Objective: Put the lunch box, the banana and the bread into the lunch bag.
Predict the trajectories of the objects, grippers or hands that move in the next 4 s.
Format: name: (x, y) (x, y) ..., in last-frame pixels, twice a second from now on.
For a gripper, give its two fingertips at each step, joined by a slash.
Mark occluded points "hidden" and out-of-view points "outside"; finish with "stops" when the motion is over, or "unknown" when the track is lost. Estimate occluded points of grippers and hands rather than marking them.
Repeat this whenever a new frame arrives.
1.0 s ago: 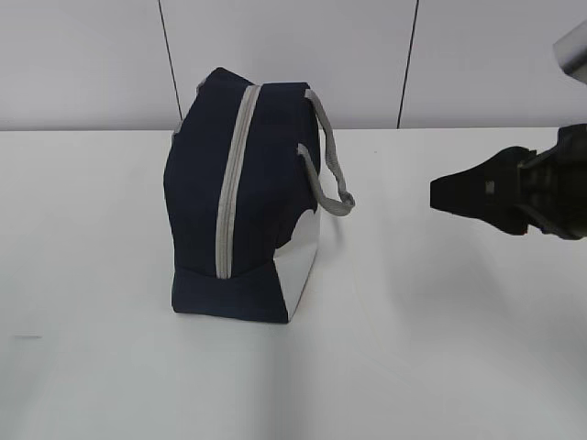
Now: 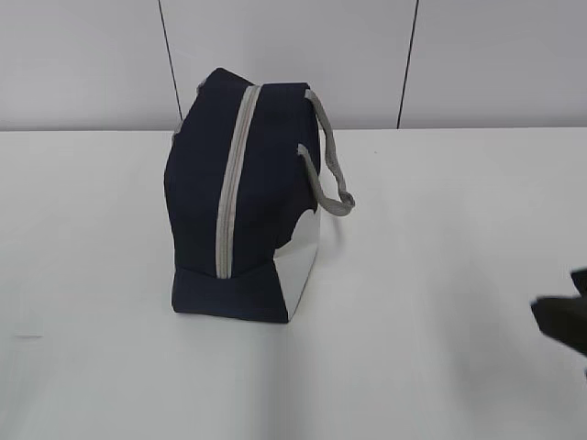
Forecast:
robot's right gripper: (552, 335)/(585, 303) outside stops

